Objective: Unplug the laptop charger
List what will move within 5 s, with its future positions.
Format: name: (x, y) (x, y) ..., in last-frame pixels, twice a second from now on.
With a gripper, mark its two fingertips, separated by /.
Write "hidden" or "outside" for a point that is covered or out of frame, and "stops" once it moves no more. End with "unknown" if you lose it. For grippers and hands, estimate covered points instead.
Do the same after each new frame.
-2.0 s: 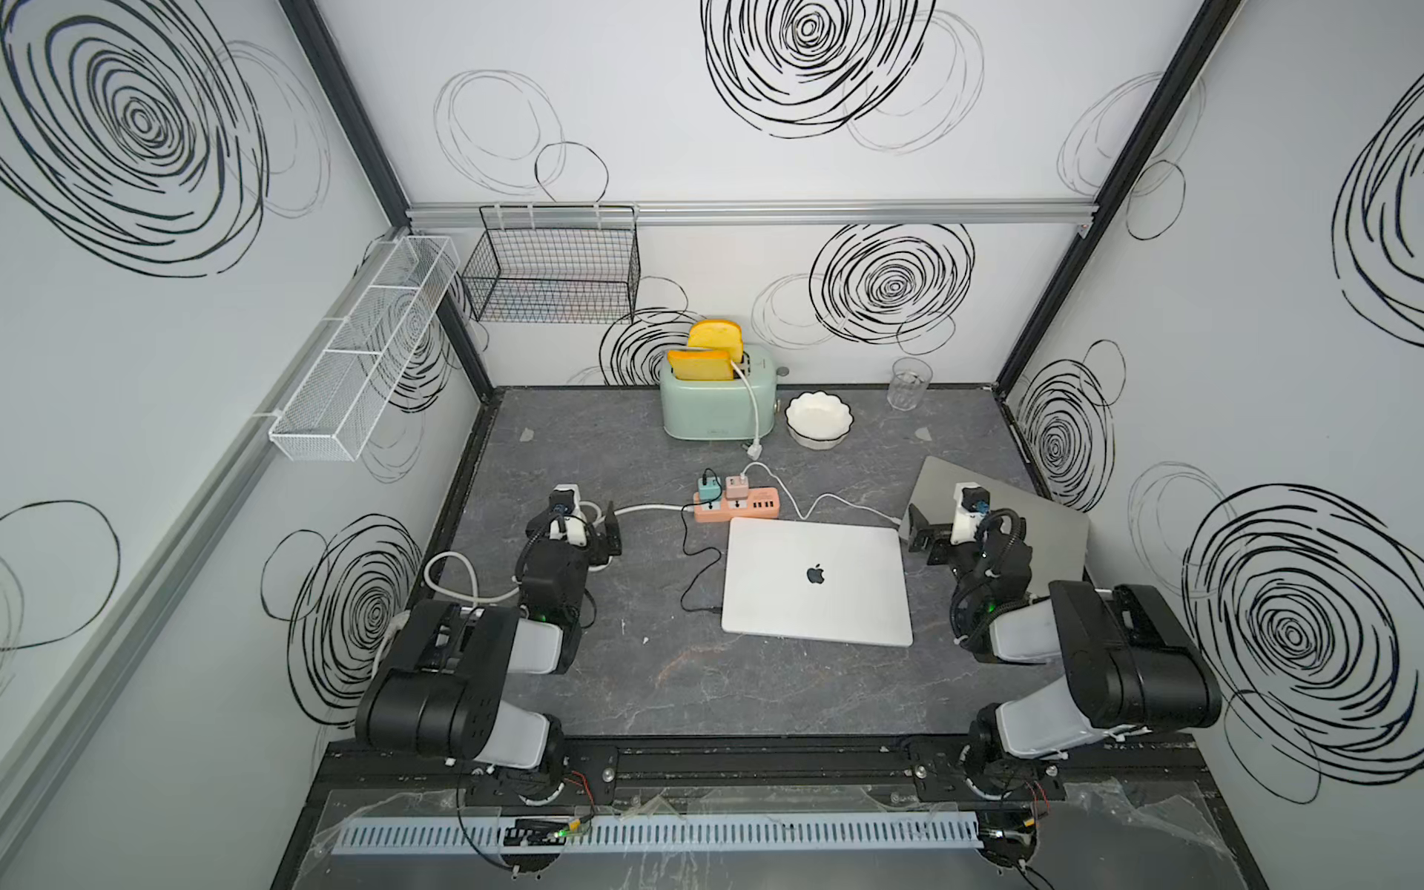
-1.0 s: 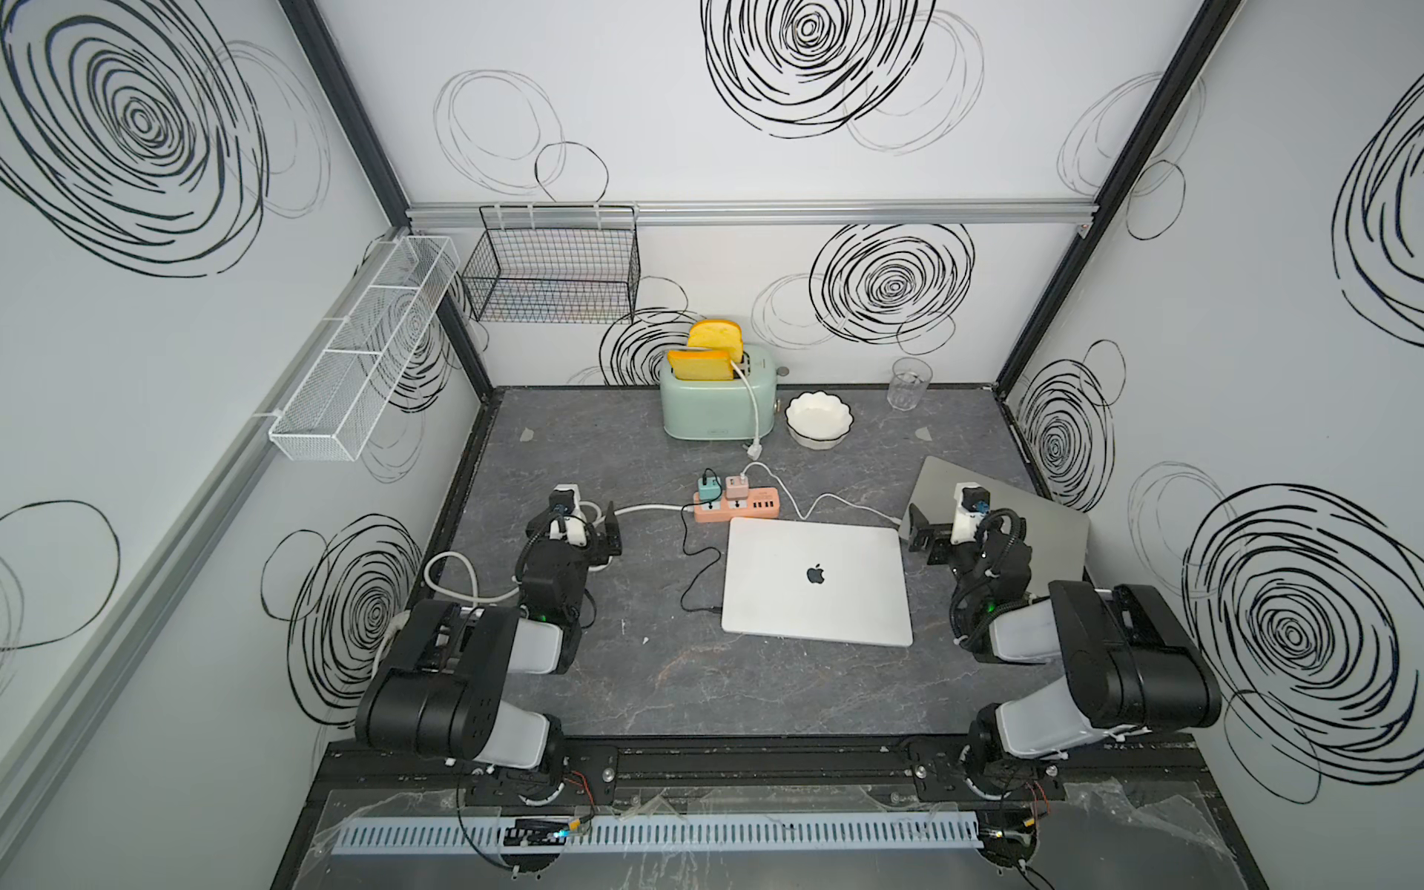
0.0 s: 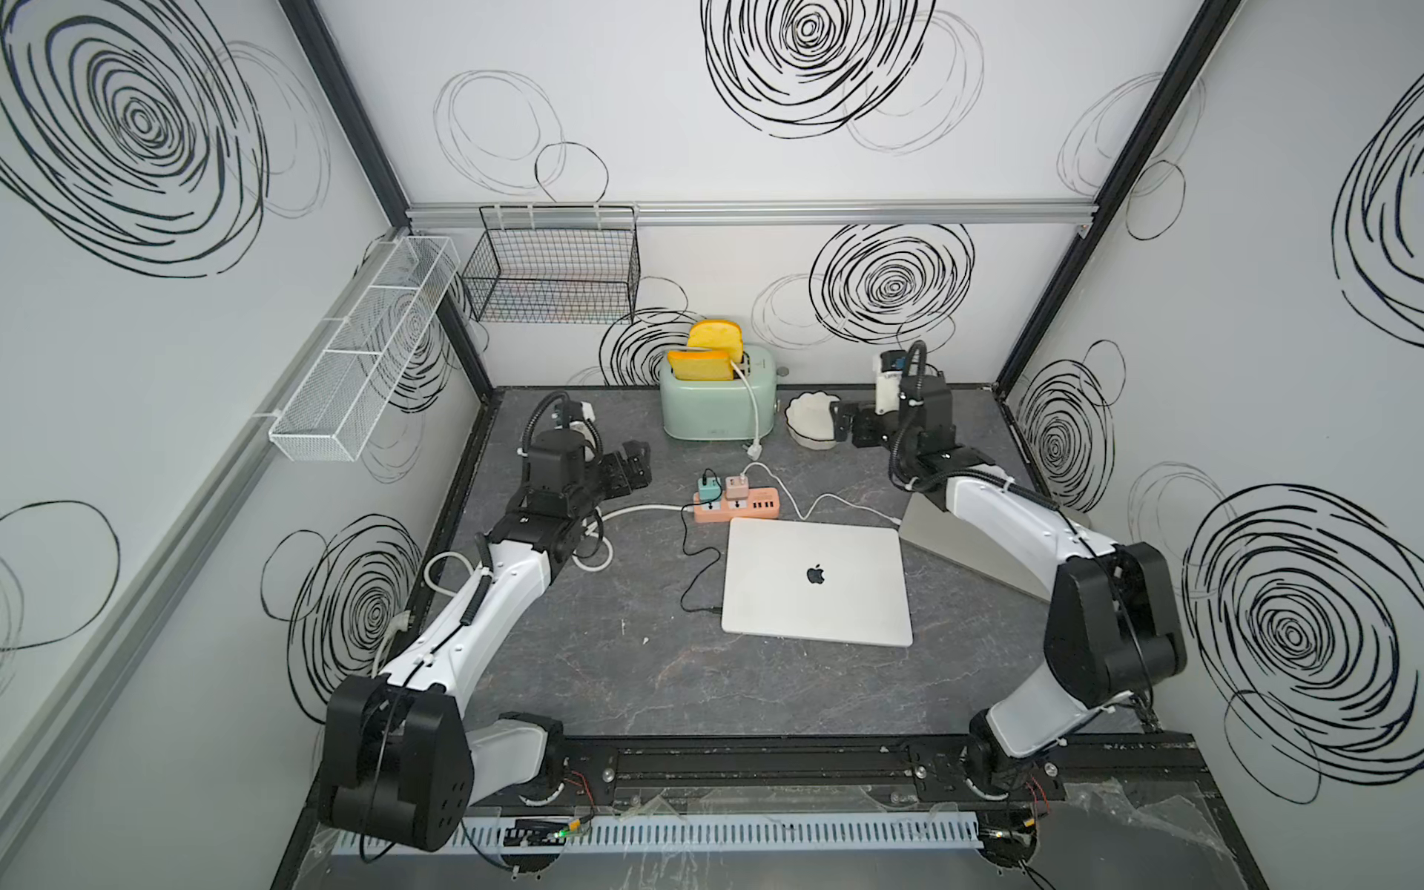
robot's left gripper: (600, 460)/(649, 447) (665, 469)/(710, 456) (681, 480)/(727, 470) (688, 489)/(734, 480) (689, 486)/(736, 477) (689, 489)/(737, 481) (688, 488)/(736, 481) (690, 488)/(738, 481) (703, 479)/(751, 474) (696, 462)/(747, 464) (781, 485)/(832, 487)
robot's right gripper: (829, 406)/(878, 404) (722, 435)/(763, 427) (739, 478)/(765, 472) (744, 487)/(757, 484) (747, 481)/(751, 480) (746, 475)/(748, 475) (743, 459)/(744, 459) (771, 458)/(772, 458) (802, 482)/(804, 482) (805, 482)/(822, 488) (885, 481)/(924, 508)

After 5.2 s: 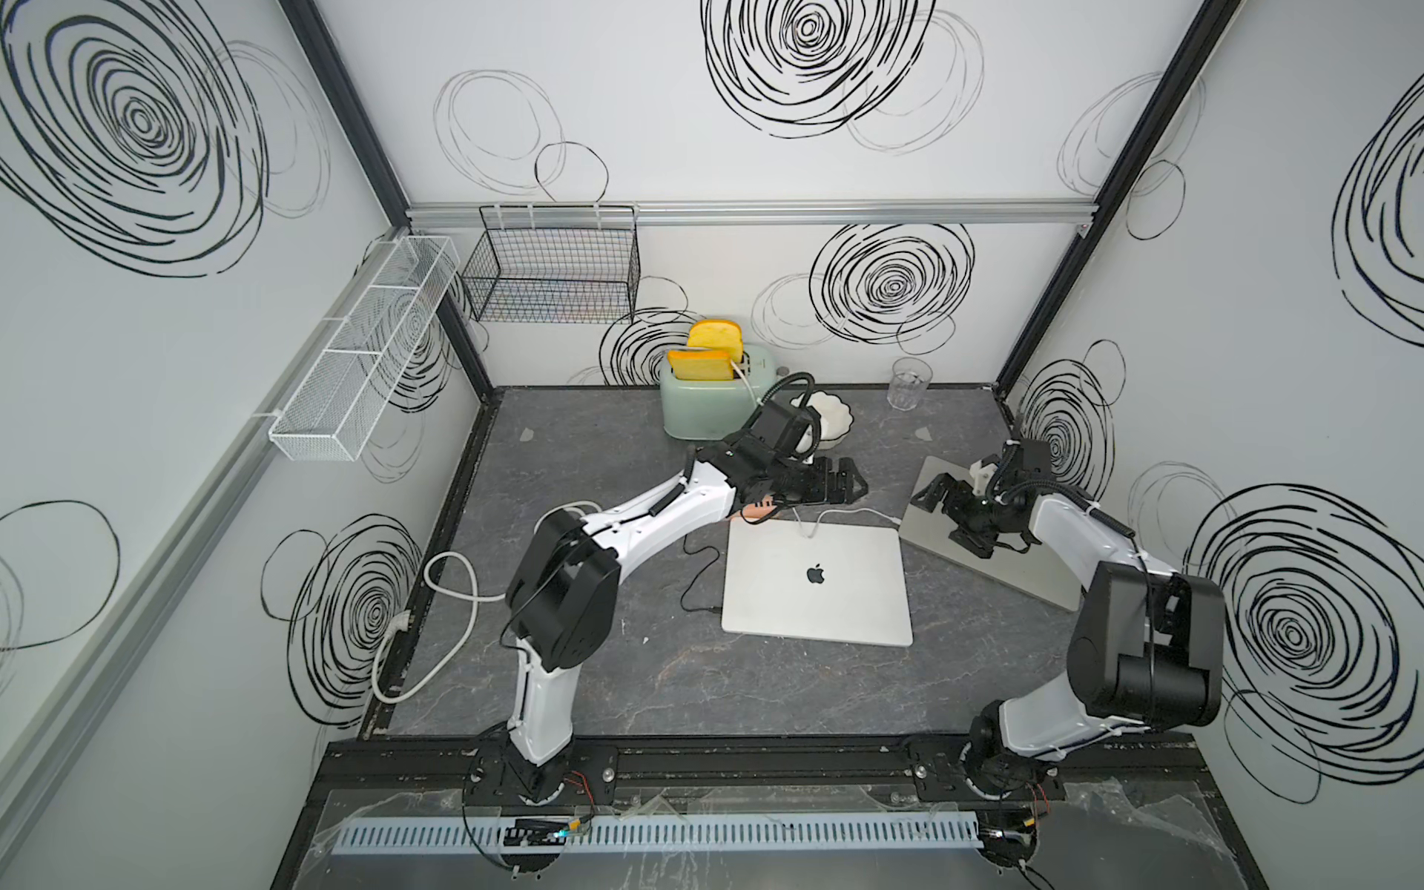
robot's left gripper: (823, 494)/(870, 489) (866, 529)/(908, 510) (870, 518)/(908, 497) (868, 508)/(906, 486) (871, 500)/(908, 478) (867, 509)/(902, 490) (879, 514)/(908, 492) (892, 517)/(917, 492) (861, 511)/(893, 496) (796, 490)/(833, 493) (807, 494)/(839, 506)
robot's right gripper: (910, 502)/(948, 535) (916, 510)/(954, 544) (920, 518)/(959, 551) (922, 518)/(962, 551) (924, 520)/(965, 553) (928, 521)/(969, 555) (923, 527)/(968, 558) (922, 531)/(969, 560) (918, 521)/(968, 545) (908, 518)/(955, 542) (892, 513)/(940, 529)

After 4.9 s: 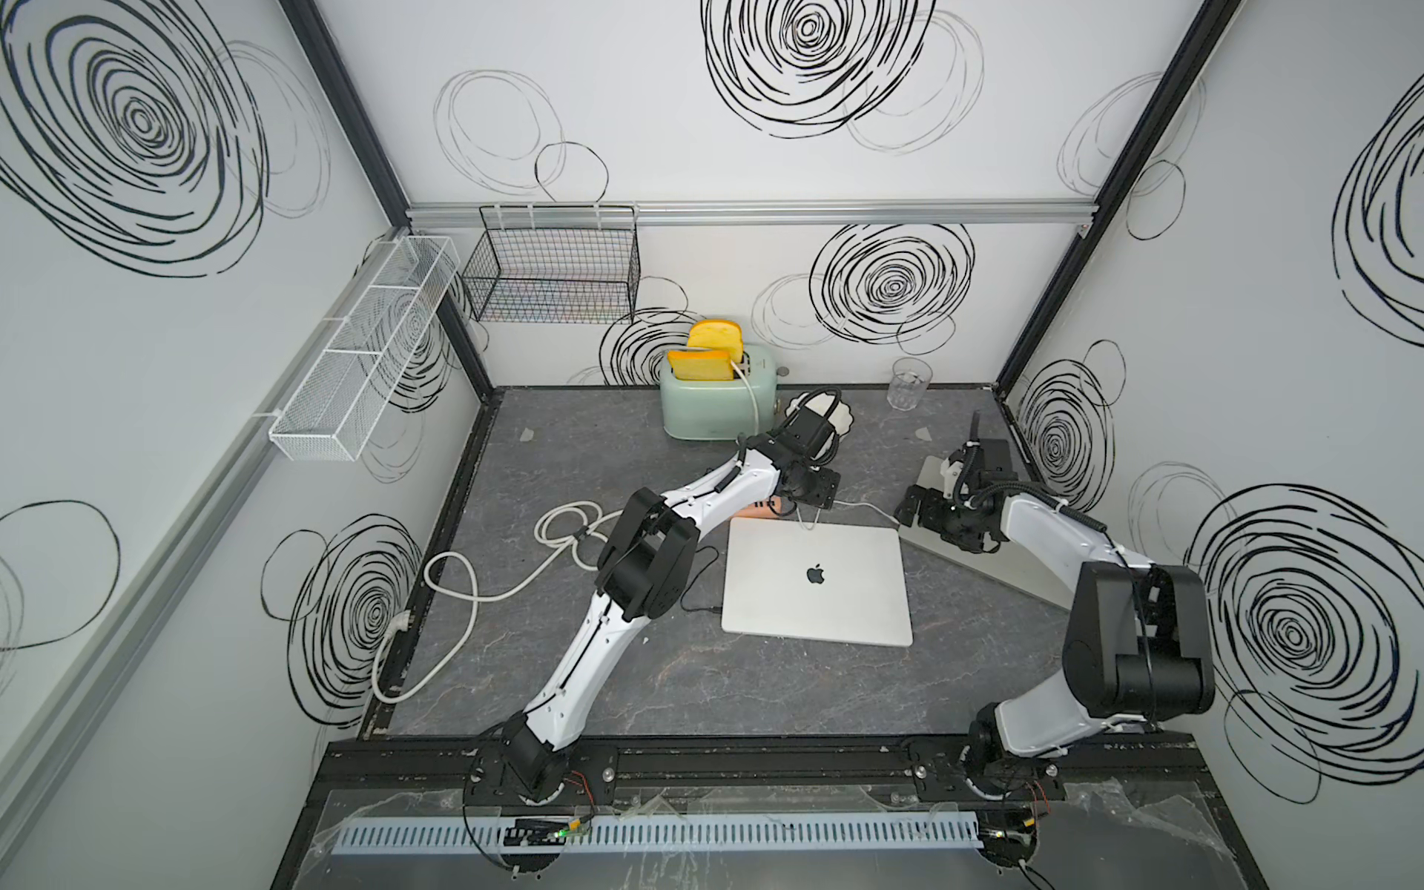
white charging cable: (834, 505) (838, 505) (837, 505) (832, 504) (821, 496) (812, 495) stops
robot's left gripper: (804, 487)/(837, 497) (806, 506)/(835, 518) (809, 508)/(822, 513) (807, 505)/(808, 506) (792, 494)/(800, 496) (781, 460)/(814, 466) (659, 475)/(695, 468) (644, 486)/(672, 473) (658, 491)/(684, 476) (668, 495)/(692, 479) (675, 496)/(698, 480)
robot's right gripper: (895, 515)/(942, 534) (886, 516)/(937, 522) (884, 527)/(934, 533) (888, 528)/(937, 540) (887, 528)/(937, 540) (843, 483)/(892, 484) (758, 466)/(800, 466) (716, 472)/(755, 473) (724, 477)/(758, 479) (722, 477)/(750, 479) (718, 484)/(745, 483)

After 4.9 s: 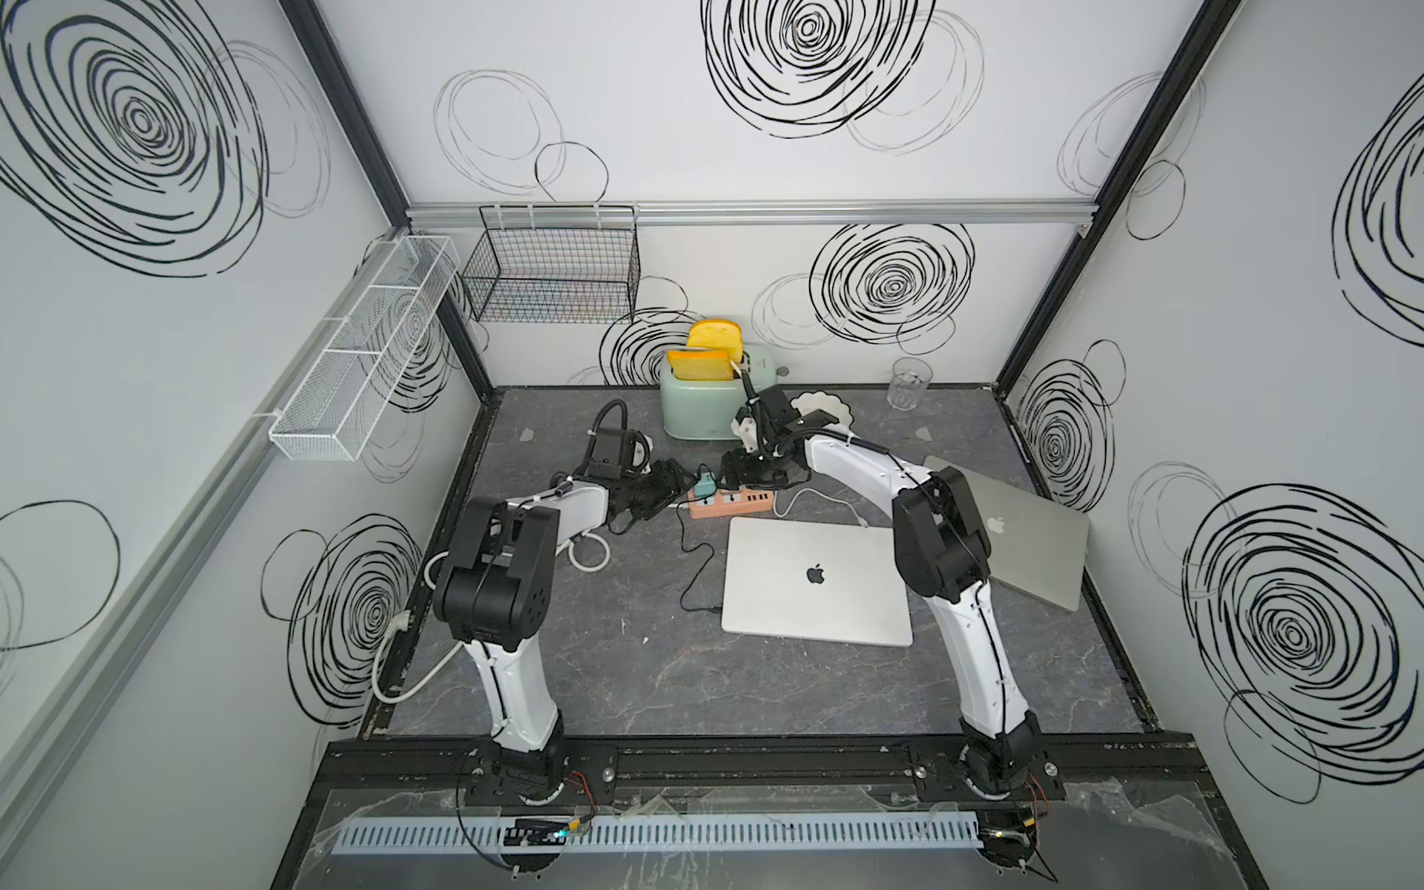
robot's left gripper: (675, 497)/(697, 480) (675, 496)/(698, 479) (677, 498)/(699, 482) (680, 504)/(701, 488) (684, 508)/(706, 495) (687, 510)/(709, 496) (690, 506)/(712, 493) (693, 505)/(715, 493) (692, 520)/(715, 509) stops

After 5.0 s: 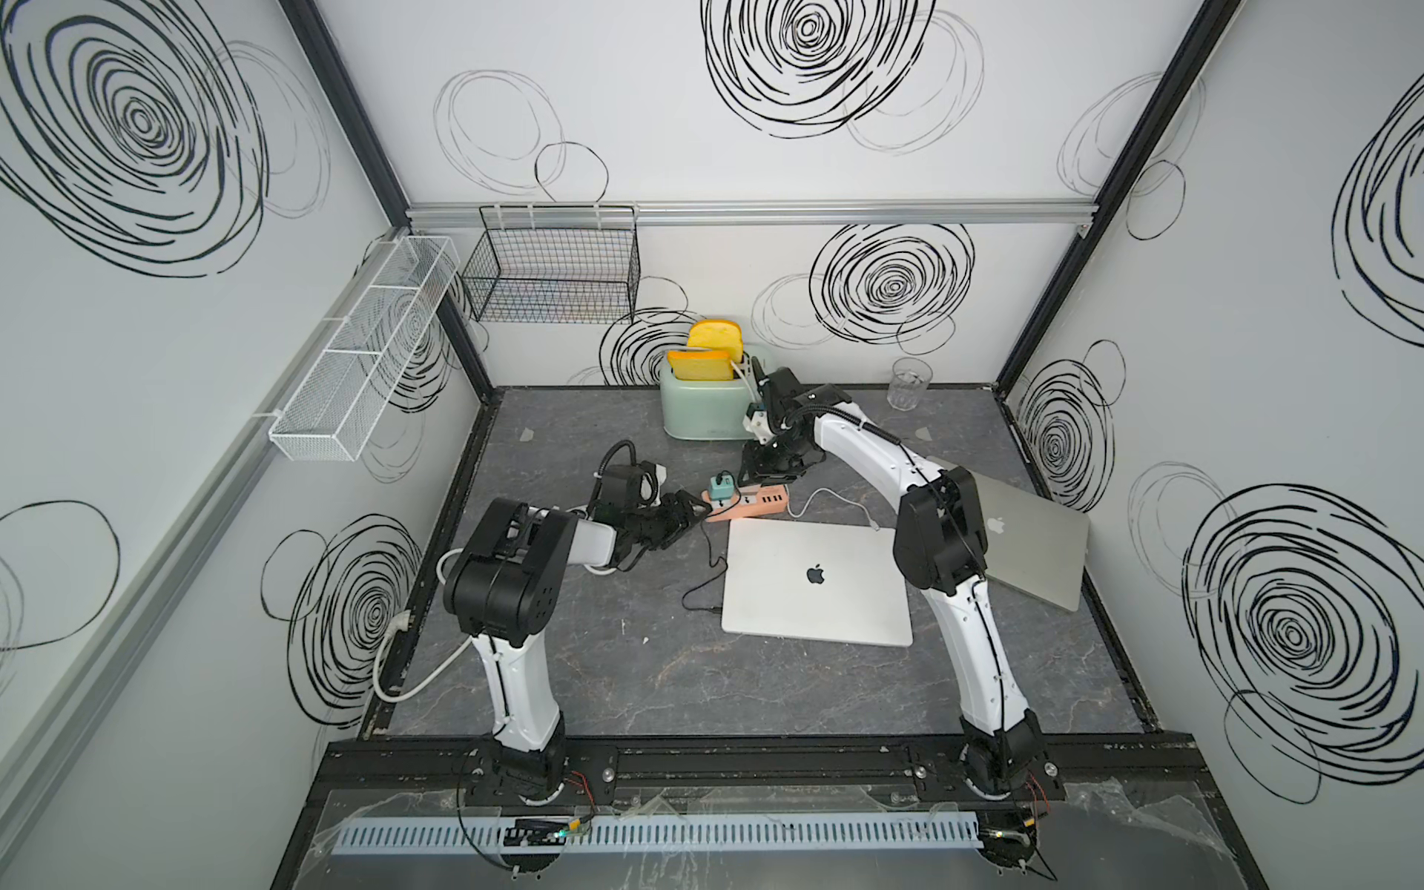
pink charger block: (750, 481) (748, 481) (743, 481) (745, 481) (743, 476) (745, 472) (750, 471) (766, 464) (798, 471) (819, 481) (823, 483)
robot's right gripper: (739, 485)/(758, 485) (737, 485)/(755, 486) (734, 486)/(751, 487) (734, 485)/(752, 486) (733, 480)/(751, 483) (733, 477)/(752, 477) (736, 474)/(754, 476) (741, 460)/(759, 462) (812, 475)/(831, 478) stops

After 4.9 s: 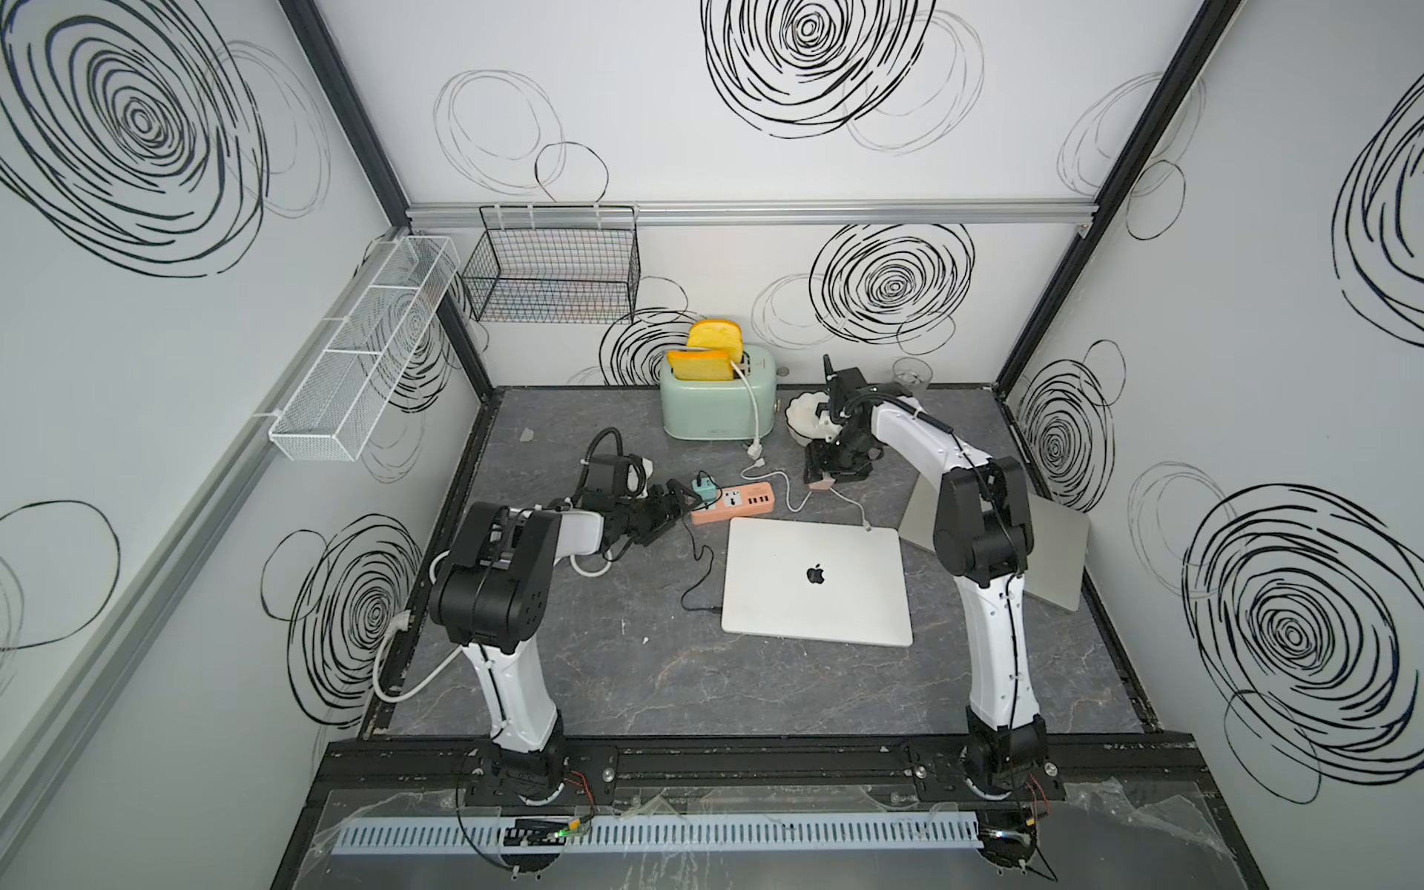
pink charger block: (821, 481) (835, 498) hidden hidden (841, 505) stops
robot's left gripper: (673, 522)/(700, 500) (652, 539)/(684, 516) (657, 568)/(693, 551) (658, 581)/(694, 565) (655, 597)/(690, 582) (649, 570)/(680, 553) (659, 506)/(681, 484) (673, 504)/(693, 483) (682, 502)/(702, 482) stops
robot's right gripper: (807, 481)/(836, 481) (801, 463)/(839, 462) (766, 531)/(808, 523) (741, 550)/(781, 540) (727, 534)/(766, 524) (701, 463)/(739, 458) (696, 471)/(721, 470) (697, 480)/(712, 479) (699, 474)/(707, 474) (698, 464)/(702, 464) (702, 464)/(713, 464)

